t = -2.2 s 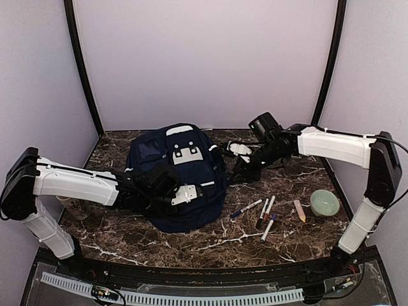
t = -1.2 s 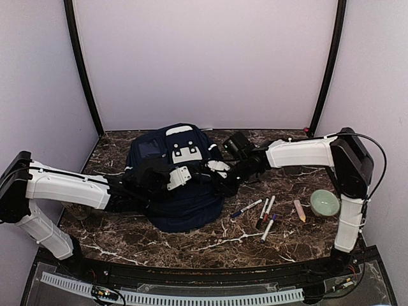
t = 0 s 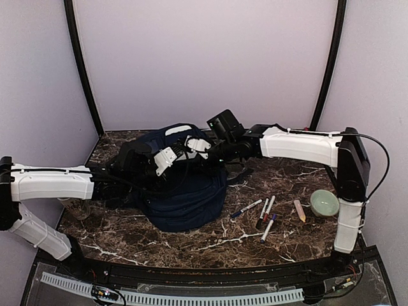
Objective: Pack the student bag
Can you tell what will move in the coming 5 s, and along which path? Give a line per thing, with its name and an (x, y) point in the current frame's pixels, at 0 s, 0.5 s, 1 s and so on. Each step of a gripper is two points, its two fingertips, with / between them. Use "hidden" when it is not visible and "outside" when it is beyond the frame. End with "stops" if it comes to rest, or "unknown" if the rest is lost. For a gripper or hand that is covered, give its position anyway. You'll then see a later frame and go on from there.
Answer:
left gripper: (182, 170)/(181, 173) (185, 170)/(184, 173) (188, 164)/(187, 167) (191, 159)/(190, 162) (188, 155)/(188, 158) stops
right gripper: (191, 167)/(195, 170) (194, 164)/(198, 168) (217, 174)/(225, 177) (244, 187)/(254, 190) (249, 203)/(259, 203) (245, 207)/(254, 206) (245, 209)/(255, 208) (244, 208)/(252, 207) (243, 207)/(251, 207) stops

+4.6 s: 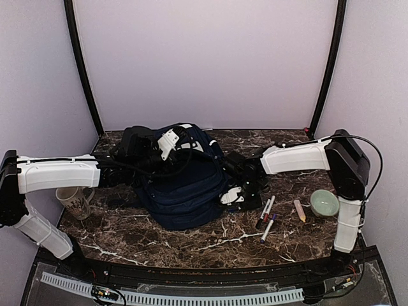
blue-capped marker: (244, 207) (245, 207) hidden hidden (180, 158) stops
red-capped marker: (269, 209) (271, 210) (271, 210) (271, 210) (271, 210) (271, 210) (271, 210) (272, 210) (275, 211) (277, 213) (279, 214)
left gripper: (187, 153)/(186, 156) (186, 152)/(185, 155) (181, 147)/(180, 150) (178, 145)/(177, 149) stops
right gripper: (243, 208)/(249, 207) (239, 206)/(244, 206) (201, 193)/(205, 194) (189, 175)/(193, 177) (192, 174)/(197, 177) (223, 197)/(231, 199) (247, 210)/(256, 210) (262, 218)/(271, 217) (262, 217)/(269, 216) (261, 215)/(266, 214) (252, 210)/(256, 210)

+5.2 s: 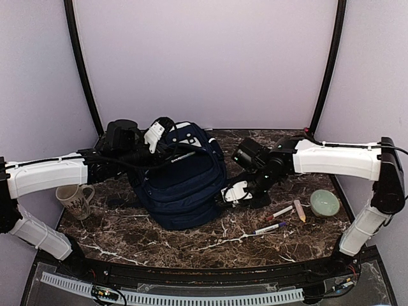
red-capped marker: (279, 214) (279, 214) (279, 214) (279, 214) (279, 214) (279, 214) (275, 211) (243, 196) (190, 169) (175, 162) (175, 162)
right gripper: (242, 206)/(246, 207) (207, 181)/(211, 183) (183, 162)/(188, 165) (229, 181)/(237, 184) (281, 205)/(290, 206) (280, 214)/(289, 212) (274, 213)/(280, 212) (243, 196)/(247, 197) (191, 169)/(195, 172) (197, 172)/(203, 176) (239, 196)/(248, 198)

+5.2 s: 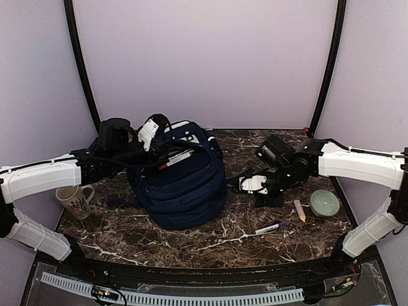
purple-capped marker: (269, 228) (269, 228) (269, 228) (269, 228) hidden hidden (184, 164) stops
right gripper: (254, 205)/(264, 206) (259, 212)/(267, 213) (263, 220)/(271, 220) (268, 227)/(274, 227) (235, 204)/(240, 205) (199, 178)/(203, 180) (204, 172)/(210, 175) (270, 164)/(280, 171) (282, 185)/(292, 188) (294, 206)/(303, 205) (294, 212)/(303, 210)

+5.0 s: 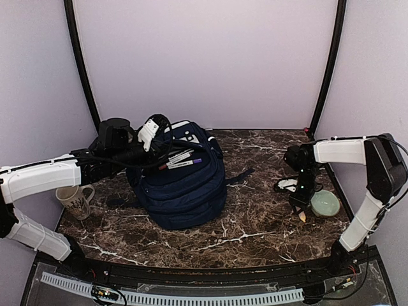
pink pencil-shaped highlighter: (300, 210) (300, 210) (299, 211) (298, 213) (274, 218) (258, 221) (247, 206) hidden hidden hidden (178, 170)
left gripper: (172, 142)/(171, 145) (172, 142)/(171, 145) (172, 142)/(171, 145) (172, 142)/(171, 145) (172, 142)/(171, 145) (172, 142)/(171, 145) (172, 142)/(171, 145) (172, 142)/(171, 145) (175, 145)/(174, 148) (178, 149)/(177, 152) (180, 154)/(179, 158)
right gripper: (295, 212)/(303, 210) (286, 213)/(295, 209) (291, 213)/(299, 211) (293, 216)/(300, 214) (272, 221)/(279, 218) (258, 223)/(264, 221) (249, 209)/(254, 207) (209, 178)/(215, 180) (221, 180)/(228, 182) (237, 183)/(245, 187) (245, 181)/(254, 186)

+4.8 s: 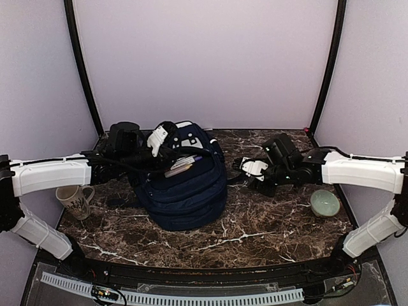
left gripper: (180, 151)/(179, 154) (182, 161)/(179, 168) (184, 172)/(180, 182) (165, 200)/(162, 210) (168, 206)/(163, 214) (170, 205)/(168, 210) (170, 206)/(168, 209) (176, 207)/(175, 210) (195, 208)/(193, 211) (206, 206)/(204, 209) (204, 207)/(201, 210)
right gripper: (249, 186)/(258, 191) (237, 169)/(245, 174) (225, 152)/(232, 158) (193, 161)/(201, 166) (190, 178)/(196, 180) (189, 177)/(196, 180) (189, 177)/(196, 180) (190, 177)/(196, 180) (192, 175)/(198, 178) (203, 172)/(209, 175) (219, 174)/(226, 177)

